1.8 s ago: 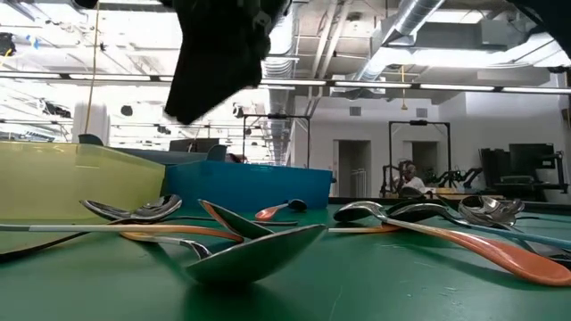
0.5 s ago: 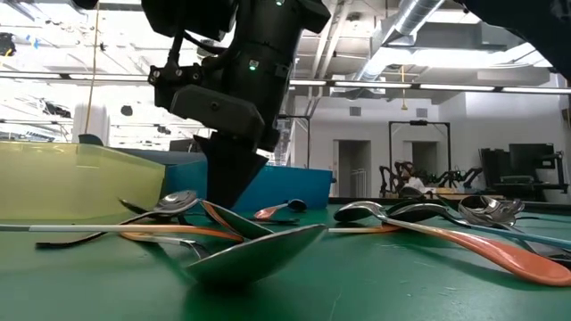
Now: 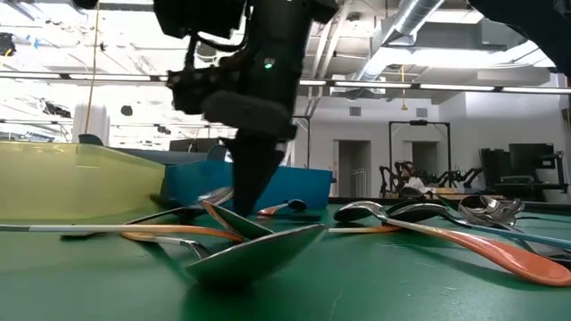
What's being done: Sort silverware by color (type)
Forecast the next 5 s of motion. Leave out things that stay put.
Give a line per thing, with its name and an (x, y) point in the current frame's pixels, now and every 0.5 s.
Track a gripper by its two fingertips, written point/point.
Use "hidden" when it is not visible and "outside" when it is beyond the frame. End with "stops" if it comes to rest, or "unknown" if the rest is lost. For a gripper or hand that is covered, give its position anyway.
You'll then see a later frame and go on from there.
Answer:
small silver spoon: (228, 211) (278, 173) (281, 136) (213, 100) (139, 63) (89, 64) (80, 88) (96, 98) (93, 118) hidden hidden
large silver spoon: (161, 215) (211, 215) (244, 216) (253, 218) stops
robot's right gripper: (242, 211)/(243, 211) (295, 163)/(295, 163) (318, 148)/(318, 147) (223, 107)/(223, 107) (133, 54)/(133, 54) (80, 54)/(80, 55) (83, 82)/(83, 82) (101, 89)/(101, 90) (98, 120)/(98, 121) (102, 122)/(105, 124) (99, 121)/(107, 128)

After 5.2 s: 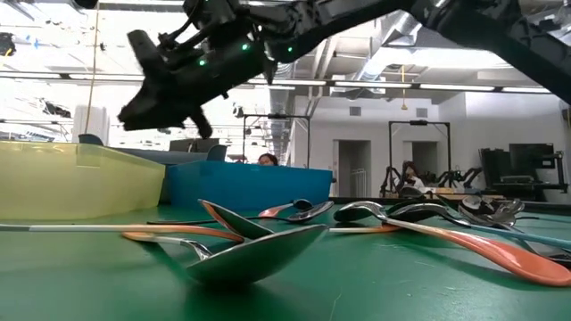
large silver spoon: (254, 218) (254, 218) (254, 218) (254, 218) (254, 218) (253, 215) (253, 212) (236, 184) (209, 144) (182, 126) (160, 111)
robot's right gripper: (121, 119)/(128, 126) (226, 120)/(231, 125) (280, 113)/(280, 117) (248, 162)/(247, 163) (267, 235)/(260, 224) (258, 251)/(257, 247) (253, 235)/(253, 235) (235, 171)/(235, 171) (186, 140)/(186, 140) (155, 116)/(155, 117) (142, 98)/(142, 98)

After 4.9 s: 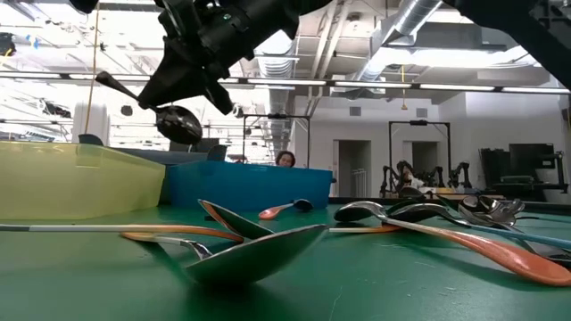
large silver spoon: (161, 112) (158, 104) (161, 95) (182, 94) (196, 94) (195, 111) (195, 127) (196, 140) (197, 143) hidden hidden
robot's right gripper: (142, 99)/(142, 99) (143, 89)/(143, 89) (153, 80)/(153, 80) (177, 79)/(177, 79) (197, 80)/(197, 80) (191, 89)/(191, 89) (191, 114)/(191, 114) (194, 129)/(194, 129) (197, 133)/(198, 134) (193, 127)/(199, 132) (193, 72)/(194, 82)

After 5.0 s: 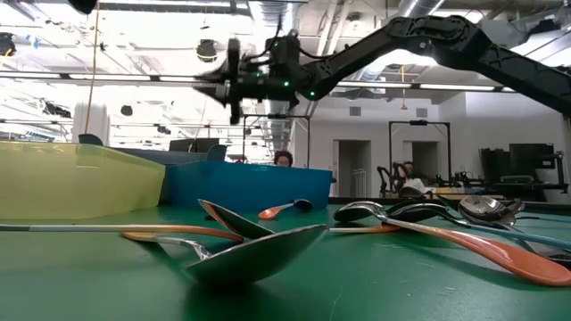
robot's left gripper: outside outside outside outside (129, 3)/outside (128, 8)/outside (126, 10)/(121, 1) (126, 10)/(121, 1) (127, 19)/(121, 11) (127, 11)/(119, 1) (129, 8)/outside
robot's right gripper: (193, 72)/(194, 82) outside/(193, 8) outside outside (183, 107)/(184, 114) (281, 111)/(281, 113) (374, 102)/(371, 105) outside/(537, 45) outside (481, 63)/(469, 71) (368, 106)/(380, 126)

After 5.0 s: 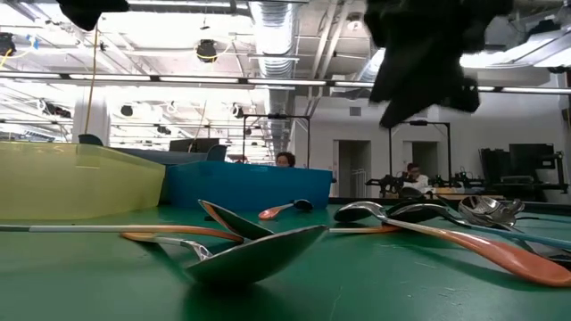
orange-handled spoon: (462, 240) (462, 240) (456, 235) (449, 230) (443, 225) (384, 193) (326, 161) (290, 140) (270, 128) (249, 115) (251, 121)
robot's right gripper: (368, 106)/(380, 126) (368, 170)/(383, 181) (388, 226)/(415, 229) (392, 238)/(414, 238) (400, 237)/(402, 237) (371, 203)/(372, 203) (320, 154)/(321, 155) (250, 142)/(251, 143) (220, 91)/(220, 92) (230, 102)/(231, 103) (248, 122)/(248, 123)

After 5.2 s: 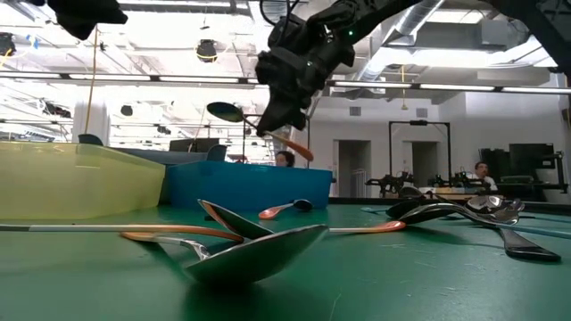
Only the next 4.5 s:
orange-handled spoon: (258, 128) (260, 116) (263, 139) (260, 150) hidden hidden hidden hidden hidden hidden
robot's left gripper: (127, 21)/(121, 11) (131, 22)/(126, 13) (130, 26)/(125, 18) (128, 36)/(124, 28) (128, 36)/(124, 28) (128, 36)/(125, 28) (128, 36)/(125, 29) (128, 24)/(124, 15) (124, 11)/(119, 1) (112, 2)/outside
robot's right gripper: (257, 131)/(257, 131) (262, 121)/(262, 121) (264, 142)/(264, 141) (256, 158)/(256, 157) (266, 188)/(266, 188) (265, 188)/(265, 186) (262, 162)/(262, 159) (290, 86)/(290, 86) (346, 86)/(345, 88) (371, 96)/(370, 100)

